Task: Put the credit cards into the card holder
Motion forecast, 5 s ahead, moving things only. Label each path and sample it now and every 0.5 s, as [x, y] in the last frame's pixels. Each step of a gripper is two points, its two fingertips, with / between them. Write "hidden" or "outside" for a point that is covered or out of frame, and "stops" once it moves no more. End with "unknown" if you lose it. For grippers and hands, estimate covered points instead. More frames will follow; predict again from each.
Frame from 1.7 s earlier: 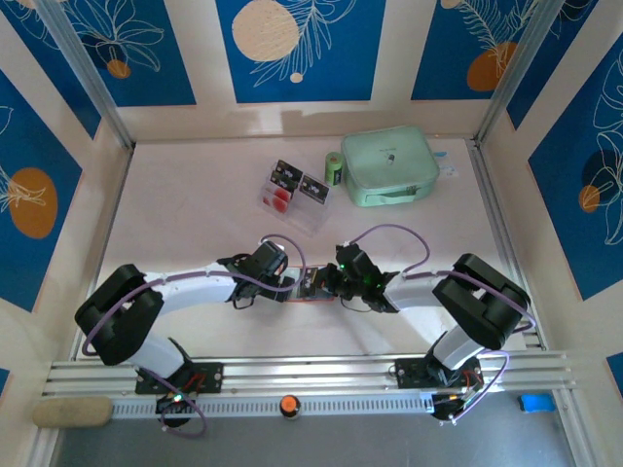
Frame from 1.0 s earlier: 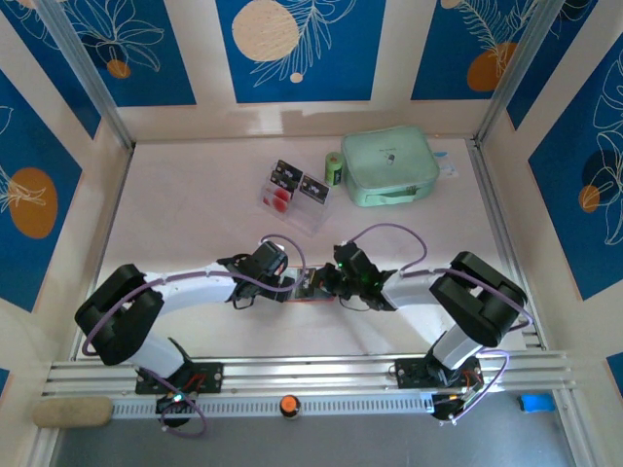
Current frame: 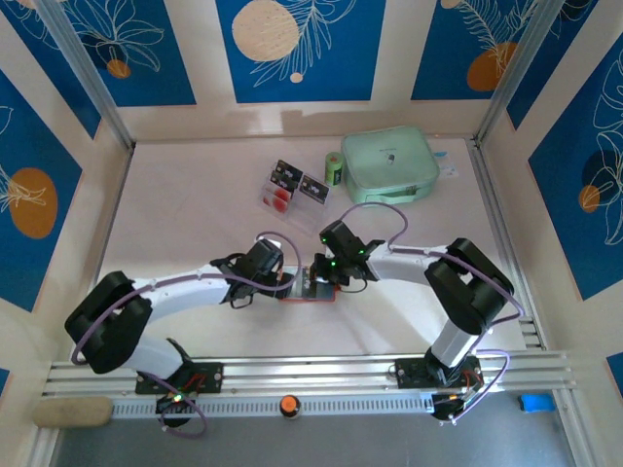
black credit card: [309, 283] [305, 283] [302, 283] [303, 283] [303, 284] [296, 285] [289, 286] stops
robot's left gripper: [255, 264]/[287, 273] [250, 270]/[283, 278] [247, 266]/[280, 272] [240, 268]/[274, 271] [240, 274]/[274, 278] [240, 274]/[273, 278] [237, 271]/[271, 273] [231, 270]/[265, 269] [234, 275]/[268, 276] stops
robot's right gripper: [317, 271]/[318, 271] [305, 271]/[306, 271] [302, 271]/[302, 271] [304, 273]/[305, 273] [306, 278]/[306, 278] [300, 281]/[301, 281] [305, 268]/[305, 268] [306, 273]/[307, 273] [303, 272]/[303, 272] stops

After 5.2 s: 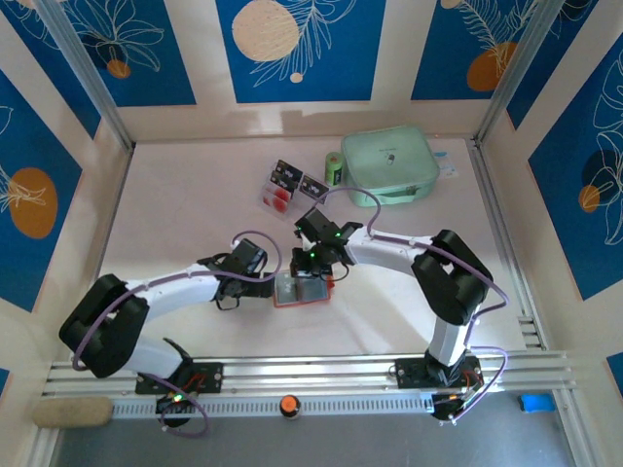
robot's left gripper: [234, 274]/[268, 275] [242, 266]/[275, 265] [262, 260]/[291, 257] [267, 258]/[295, 255] [269, 257]/[297, 254] [272, 260]/[300, 256] [274, 264]/[301, 258] [280, 262]/[305, 256] [281, 260]/[306, 253] [281, 259]/[306, 252] [284, 255]/[308, 247]
robot's right gripper: [299, 268]/[300, 268] [319, 263]/[330, 263] [331, 270]/[345, 271] [326, 272]/[326, 272] [327, 281]/[327, 281] [325, 280]/[326, 280] [325, 280]/[326, 280] [326, 280]/[327, 280] [335, 265]/[347, 267] [334, 271]/[345, 272] [342, 273]/[343, 273]

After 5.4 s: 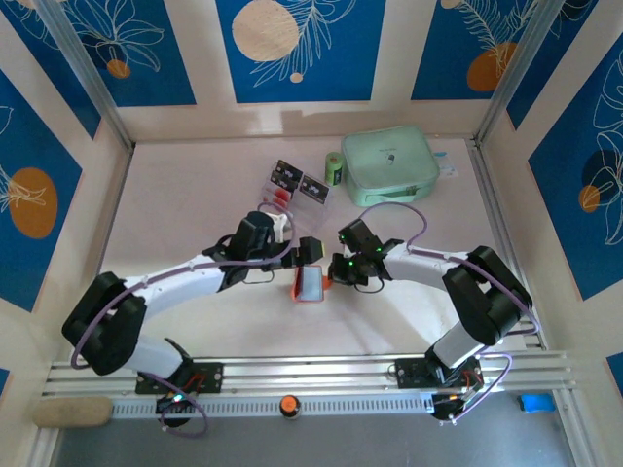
robot's left gripper: [303, 249]/[326, 244] [312, 260]/[337, 253] [312, 265]/[337, 258] [311, 260]/[336, 253] [274, 230]/[299, 220] [253, 247]/[283, 240] [263, 257]/[293, 255] [278, 268]/[308, 273] [279, 270]/[309, 278] stops
robot's right gripper: [337, 271]/[338, 271] [340, 268]/[351, 271] [359, 257]/[369, 262] [354, 262]/[361, 265] [313, 260]/[319, 261] [309, 271]/[310, 271] [329, 284]/[329, 284] [329, 285]/[330, 285] [330, 284]/[330, 284] [342, 270]/[346, 271] [330, 270]/[337, 271]

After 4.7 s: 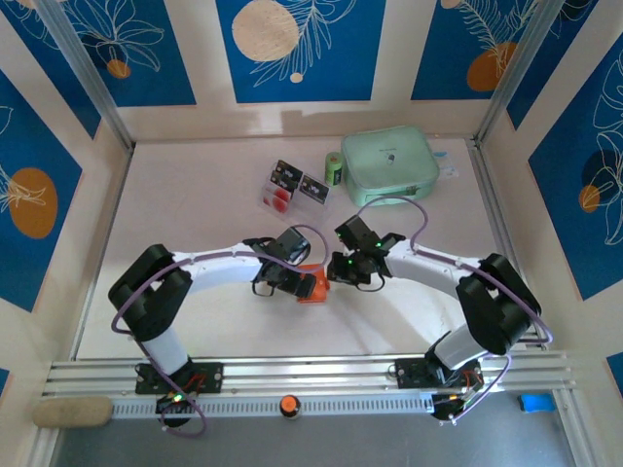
robot's left gripper: [279, 269]/[310, 281] [279, 269]/[310, 281] [279, 269]/[310, 281] [279, 269]/[310, 281] [279, 270]/[310, 281] [279, 270]/[310, 281] [279, 269]/[310, 281] [278, 269]/[309, 280] [270, 230]/[304, 235] [208, 209]/[246, 206] [160, 217]/[199, 210]
robot's right gripper: [337, 270]/[343, 271] [331, 270]/[338, 271] [336, 270]/[337, 270] [329, 270]/[329, 270] [326, 273]/[326, 273] [326, 273]/[326, 273] [326, 274]/[326, 274] [325, 273]/[329, 274] [327, 250]/[343, 257] [377, 237]/[404, 252] [430, 220]/[462, 238]

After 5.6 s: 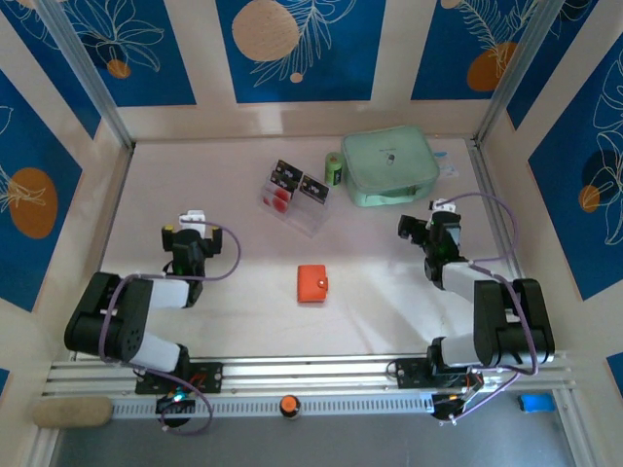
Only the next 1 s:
robot's left gripper: [172, 223]/[207, 219] [182, 214]/[216, 214] [183, 214]/[217, 214]
robot's right gripper: [420, 216]/[452, 226] [406, 210]/[437, 215] [402, 210]/[434, 213]

